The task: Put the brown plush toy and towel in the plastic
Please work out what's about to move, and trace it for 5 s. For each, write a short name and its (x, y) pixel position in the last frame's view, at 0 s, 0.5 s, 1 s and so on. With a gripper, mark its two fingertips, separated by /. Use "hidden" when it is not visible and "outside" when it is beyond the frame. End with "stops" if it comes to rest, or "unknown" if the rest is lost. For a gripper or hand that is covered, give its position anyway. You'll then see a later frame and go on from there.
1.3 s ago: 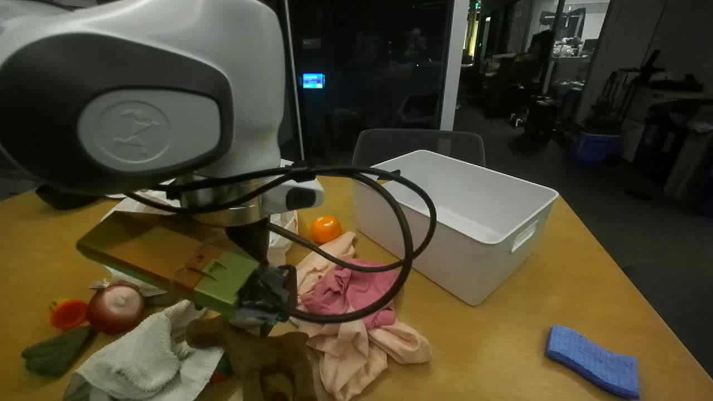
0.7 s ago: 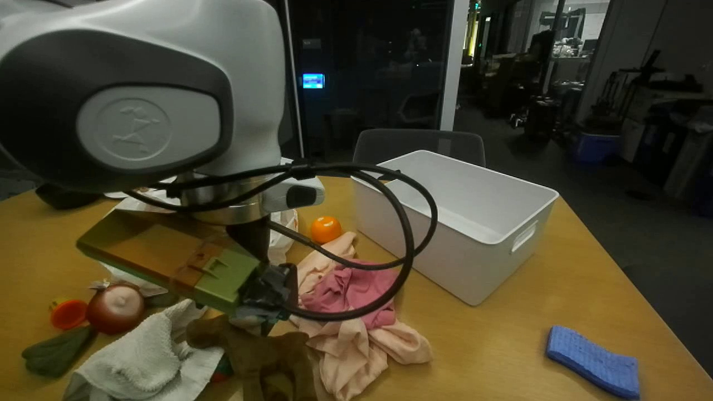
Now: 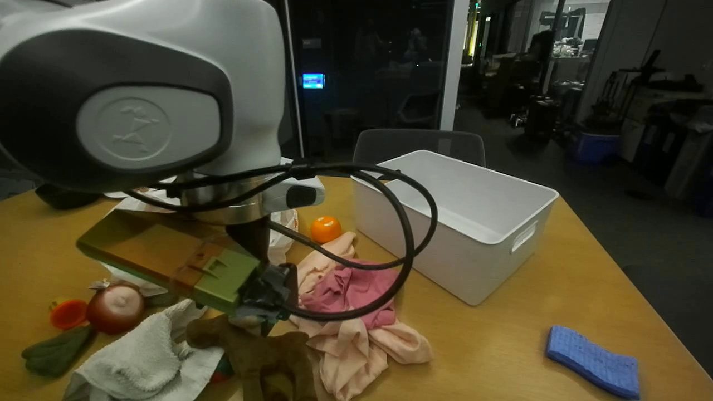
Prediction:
brown plush toy: (261, 359) (261, 359) (261, 359) (261, 359) (264, 361) (266, 361) (245, 334) (224, 307) (189, 283) (141, 262) (148, 230)
gripper: (267, 331)/(208, 307) (258, 338)/(198, 315) (256, 307)/(199, 298) (253, 344)/(200, 327) (269, 381)/(222, 354) (278, 392)/(247, 371) (274, 380)/(268, 377) (272, 334)/(266, 332) (174, 273)/(167, 273) (137, 266)/(131, 268) (158, 221)/(154, 224)

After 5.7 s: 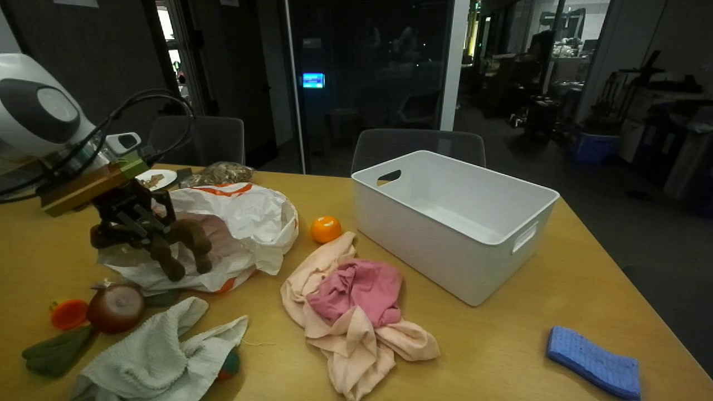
brown plush toy: (159, 243) (175, 231) (212, 231) stops
white plastic bag: (200, 237) (206, 235) (219, 232) stops
gripper: (168, 243)/(163, 246) (186, 229)/(183, 232) (226, 239)/(223, 241) (230, 243)/(220, 250) (247, 225)/(217, 241) (211, 263)/(161, 268) (183, 291)/(123, 292) (172, 316)/(108, 317) (184, 301)/(121, 306) (177, 322)/(113, 324) (188, 340)/(129, 342)

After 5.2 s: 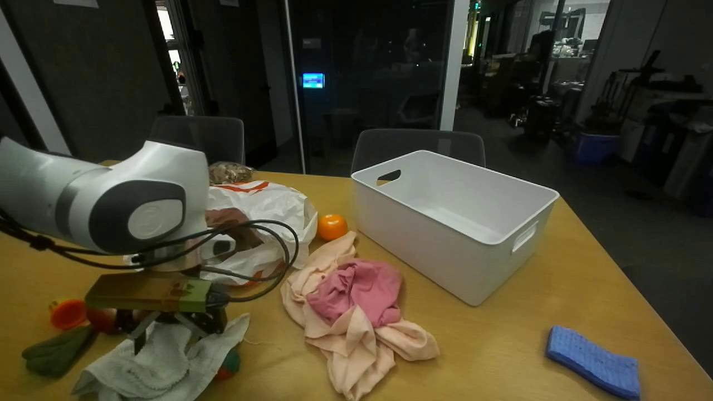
light grey towel: (162, 355) (181, 351) (199, 343) (202, 316) (160, 276) (130, 233) (136, 212) (172, 224) (190, 250) (202, 266) (205, 263)
red toy strawberry: (226, 363) (235, 360) (248, 356) (259, 348) (246, 338) (272, 331) (277, 339) (274, 342) (277, 337) stops
gripper: (198, 352)/(142, 352) (209, 358)/(181, 356) (202, 335)/(202, 335) (174, 270)/(174, 270) (131, 227)/(131, 227) (108, 178)/(107, 178) (105, 140)/(105, 141) (206, 173)/(206, 173) (208, 227)/(208, 227) (216, 236)/(216, 236) (207, 238)/(207, 238)

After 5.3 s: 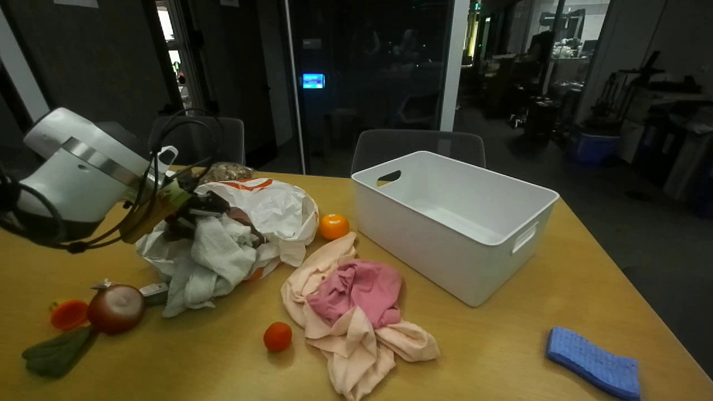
gripper: (219, 231)/(219, 231) (228, 244)/(221, 249) (219, 245)/(191, 258) (221, 229)/(181, 247) (187, 254)/(131, 264) (186, 262)/(129, 271) (201, 282)/(145, 288) (216, 288)/(164, 296) (218, 298)/(179, 307) (211, 301)/(200, 304) (211, 274)/(204, 276)

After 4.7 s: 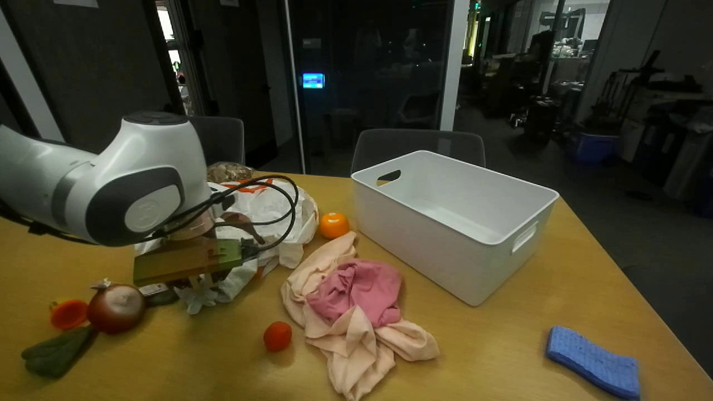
brown plush toy: (209, 235) (209, 235) (209, 235) (220, 228) (229, 222) stops
light grey towel: (215, 268) (218, 249) (206, 224) (221, 224) (234, 224) stops
white plastic bag: (228, 229) (228, 229) (227, 229) (239, 223) (250, 218) (255, 215) stops
gripper: (211, 294)/(203, 296) (206, 253)/(199, 255) (187, 217)/(180, 219) (195, 221)/(190, 223) (223, 239)/(217, 242) (230, 229)/(206, 239) (191, 225)/(147, 239) (213, 218)/(163, 232) (205, 232)/(153, 245) (196, 252)/(146, 263) (178, 243)/(129, 258)

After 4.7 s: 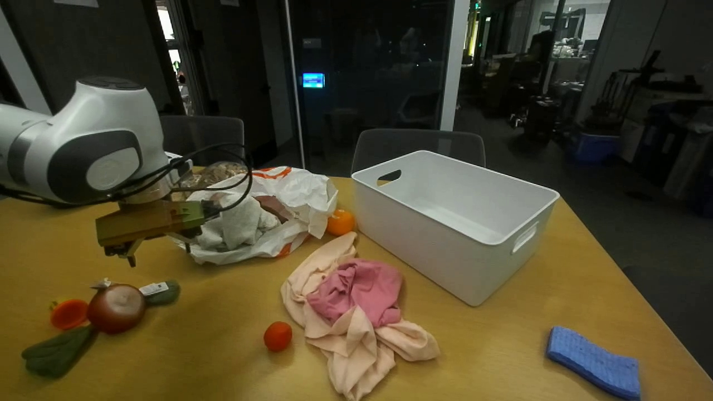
brown plush toy: (232, 221) (232, 221) (232, 221) (232, 221) hidden hidden hidden hidden (212, 226) stops
light grey towel: (234, 223) (234, 223) (234, 223) (236, 223) (234, 228) (231, 232) (228, 236) (219, 237) (210, 237) stops
white plastic bag: (255, 215) (255, 215) (255, 215) (256, 215) (250, 218) (244, 220) (238, 223) (235, 224) stops
gripper: (186, 251)/(136, 264) (177, 240)/(130, 257) (183, 244)/(141, 263) (201, 244)/(169, 263) (213, 251)/(202, 258) (198, 264)/(195, 265) (176, 256)/(172, 256) (173, 224)/(169, 224) (161, 186)/(156, 186) (177, 198)/(165, 198) (201, 191)/(161, 194)

